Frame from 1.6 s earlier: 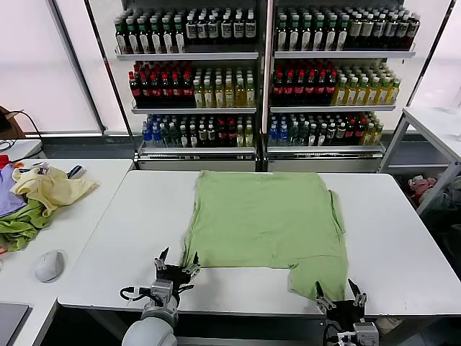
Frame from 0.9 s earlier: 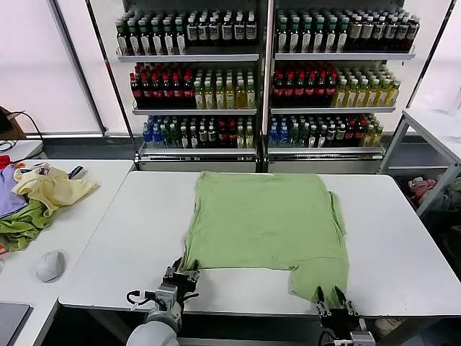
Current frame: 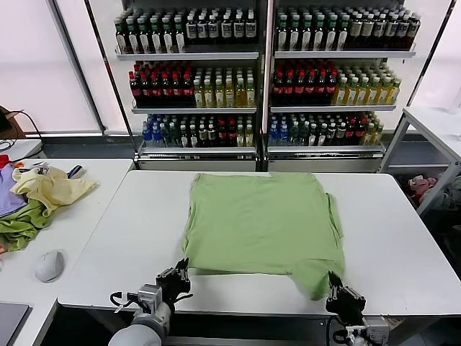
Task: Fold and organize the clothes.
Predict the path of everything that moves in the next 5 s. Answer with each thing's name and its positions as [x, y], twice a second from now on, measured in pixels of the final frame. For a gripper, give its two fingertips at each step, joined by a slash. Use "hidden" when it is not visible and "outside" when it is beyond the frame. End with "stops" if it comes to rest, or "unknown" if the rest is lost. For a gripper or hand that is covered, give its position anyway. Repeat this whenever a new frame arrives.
light green shirt: [265, 228] [264, 220] [264, 211] [263, 208] [262, 208] [263, 208] [263, 208] [261, 207] [262, 215] [262, 226] [259, 239]
robot's left gripper: [185, 260]/[187, 261] [186, 245]/[188, 245] [188, 231]/[190, 231] [189, 223]/[191, 224] [180, 222]/[196, 226] [174, 230]/[199, 235] [183, 234]/[196, 236] [188, 234]/[190, 234] [188, 240]/[190, 240] [183, 260]/[185, 261] [170, 279]/[175, 280]
robot's right gripper: [334, 267]/[331, 267] [338, 240]/[335, 240] [332, 221]/[330, 222] [320, 215]/[317, 215] [334, 216]/[315, 219] [357, 233]/[329, 233] [344, 237]/[332, 237] [334, 237]/[332, 237] [335, 243]/[333, 243] [343, 262]/[341, 262] [352, 272]/[340, 274]

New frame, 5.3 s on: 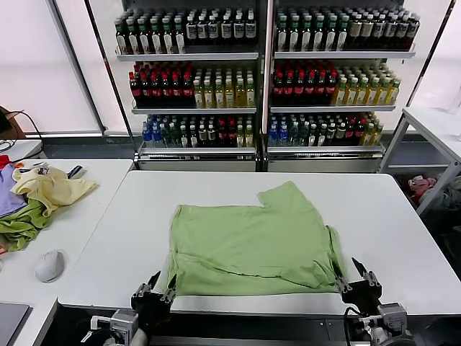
light green shirt: [258, 247] [258, 247] [258, 247] [258, 247] [258, 247] [256, 247] [254, 247] [254, 249] [254, 256] [253, 261] [252, 261]
robot's left gripper: [158, 275]/[174, 278] [150, 244]/[180, 247] [160, 215]/[186, 218] [166, 205]/[190, 208] [169, 210]/[192, 213] [177, 217]/[189, 218] [181, 218]/[183, 218] [182, 215]/[184, 215] [183, 234]/[184, 234] [176, 244]/[188, 247] [161, 255]/[187, 259]
robot's right gripper: [357, 258]/[333, 262] [342, 217]/[314, 221] [323, 188]/[298, 192] [315, 181]/[292, 184] [305, 190]/[284, 192] [297, 198]/[286, 199] [296, 197]/[293, 198] [307, 192]/[305, 193] [324, 215]/[321, 215] [333, 234]/[317, 236] [338, 237]/[311, 241]

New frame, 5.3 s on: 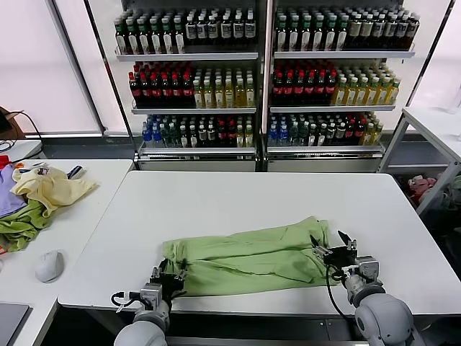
light green shirt: [251, 261] [231, 258] [200, 253] [196, 250] [210, 251] [214, 252] [214, 253] [214, 253] [214, 253] [204, 251] [187, 247]
robot's left gripper: [166, 264]/[184, 266] [162, 264]/[165, 264] [107, 235]/[110, 235] [149, 217]/[151, 216] [210, 223]/[212, 223] [231, 231]/[243, 229] [205, 231]/[227, 225] [169, 240]/[195, 239] [170, 249]/[191, 250] [183, 252]/[187, 251] [164, 241]/[165, 240]
robot's right gripper: [341, 234]/[313, 237] [339, 226]/[311, 228] [337, 222]/[309, 225] [335, 224]/[307, 226] [333, 225]/[305, 227] [330, 224]/[302, 226] [327, 225]/[299, 226] [327, 225]/[299, 226] [330, 224]/[301, 226] [331, 223]/[303, 224] [329, 220]/[301, 222]

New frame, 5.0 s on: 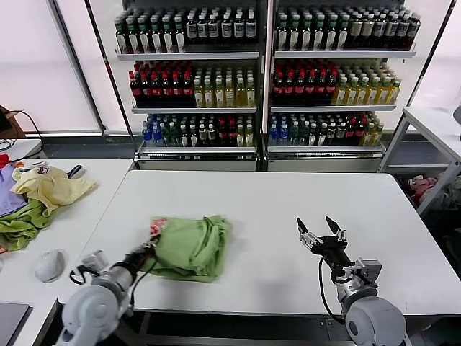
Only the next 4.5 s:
light green shirt: [187, 247] [118, 222] [148, 226] [193, 234] [213, 239] [216, 238] [219, 237] [230, 233] [245, 227] [260, 221]
robot's left gripper: [164, 241]/[165, 240] [100, 199]/[102, 198] [153, 214]/[155, 214] [216, 223]/[219, 224] [222, 216]/[242, 220] [151, 224]/[182, 223] [124, 235]/[157, 231] [123, 241]/[156, 237] [131, 241]/[164, 238] [140, 240]/[173, 239]
robot's right gripper: [329, 220]/[301, 222] [327, 216]/[299, 217] [326, 215]/[297, 216] [328, 211]/[299, 213] [318, 210]/[290, 212] [280, 225]/[255, 227] [262, 237]/[244, 239] [273, 224]/[267, 225] [303, 203]/[292, 206] [337, 213]/[308, 217]

